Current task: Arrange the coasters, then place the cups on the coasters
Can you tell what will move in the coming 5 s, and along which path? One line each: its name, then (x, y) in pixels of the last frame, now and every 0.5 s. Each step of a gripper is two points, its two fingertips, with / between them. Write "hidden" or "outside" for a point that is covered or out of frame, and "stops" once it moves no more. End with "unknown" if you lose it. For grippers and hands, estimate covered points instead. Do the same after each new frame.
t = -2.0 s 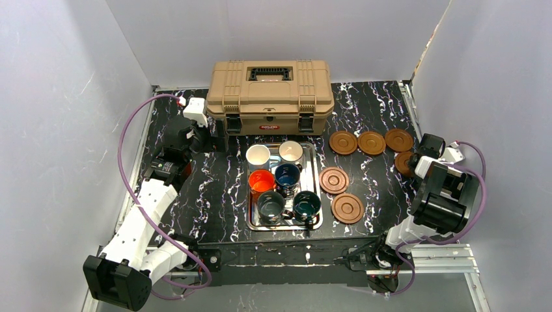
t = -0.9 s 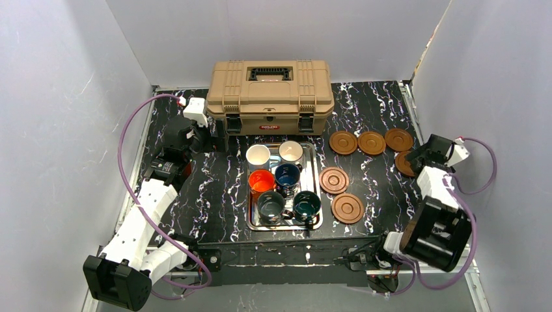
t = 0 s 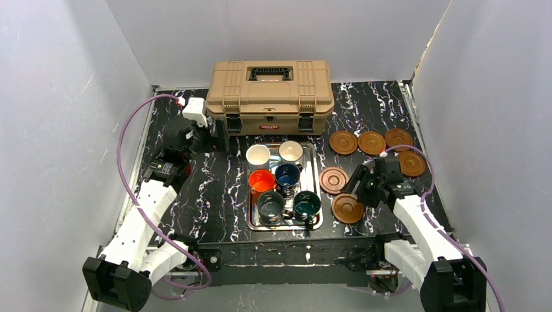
brown wooden coaster: (348, 208) (348, 208) (360, 199) (366, 187) (372, 176) (376, 171) (379, 167) stops
right gripper: (360, 203)/(344, 190) (354, 207)/(336, 196) (359, 198)/(343, 190) (365, 186)/(350, 176) (371, 175)/(356, 164) (375, 169)/(362, 158) (379, 165)/(366, 153) (380, 164)/(366, 152) (381, 163)/(367, 151) (378, 159)/(365, 147) (352, 168)/(337, 161)

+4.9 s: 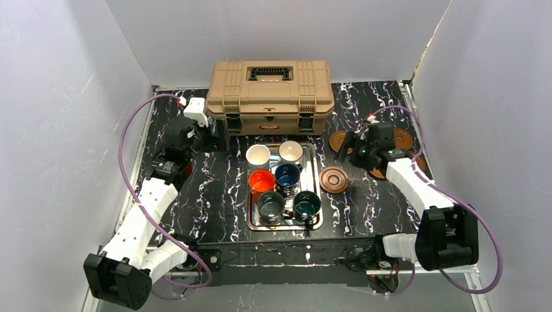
glossy brown wooden coaster: (334, 180) (334, 180) (334, 180) (334, 180) (340, 181) (341, 180) (342, 180) (344, 180) (345, 177) (349, 172) (351, 168)
right gripper: (354, 166)/(339, 159) (337, 181)/(321, 177) (334, 182)/(322, 178) (332, 182)/(323, 177) (342, 179)/(333, 175) (337, 182)/(328, 178) (333, 184)/(326, 180) (332, 184)/(325, 180) (333, 180)/(326, 176) (338, 173)/(331, 170) (342, 168)/(334, 165)

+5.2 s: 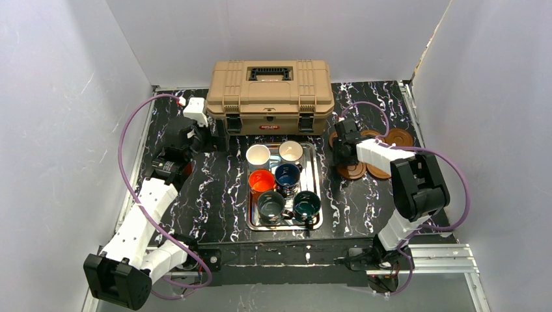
dark green cup: (306, 206) (306, 206) (306, 206) (306, 206) (306, 206) (311, 200) (322, 185) (339, 162) (347, 146) (344, 140) (343, 134)
right gripper: (342, 166)/(335, 164) (343, 165)/(336, 163) (342, 163)/(332, 160) (336, 170)/(324, 167) (326, 189)/(314, 188) (326, 194)/(318, 191) (337, 184)/(330, 181) (351, 163)/(346, 159) (359, 146)/(354, 143) (357, 139)/(351, 137) (355, 132)/(350, 130)

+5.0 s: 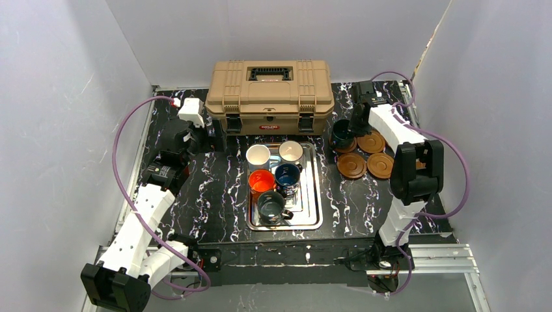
right gripper: (355, 132)/(350, 129) (357, 131)/(352, 128) (357, 131)/(352, 128) (357, 129)/(352, 127) (360, 132)/(350, 128) (364, 129)/(350, 124) (352, 146)/(337, 142) (318, 181)/(302, 181) (288, 195)/(272, 188) (279, 199)/(268, 191) (278, 200)/(273, 197)

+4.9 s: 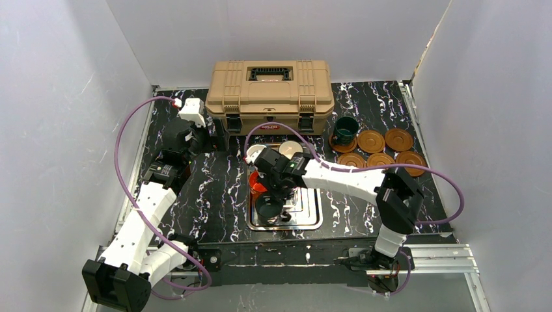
dark grey cup: (269, 208) (273, 210) (301, 192) (336, 169) (354, 157) stops
right gripper: (277, 200)/(273, 196) (283, 200)/(278, 199) (312, 186)/(306, 185) (347, 169)/(341, 166) (366, 159)/(360, 156) stops

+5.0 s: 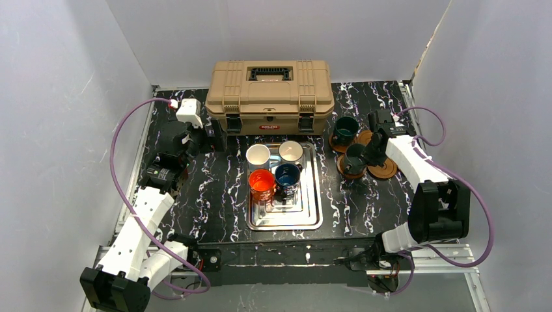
right gripper: (367, 159)/(361, 156) (367, 159)/(361, 156) (369, 160)/(361, 155) (374, 163)/(360, 153) (377, 158)/(361, 146) (359, 160)/(343, 149) (321, 171)/(307, 168) (305, 176)/(295, 176) (303, 177)/(296, 176) (304, 179)/(299, 177) (306, 181)/(301, 179)

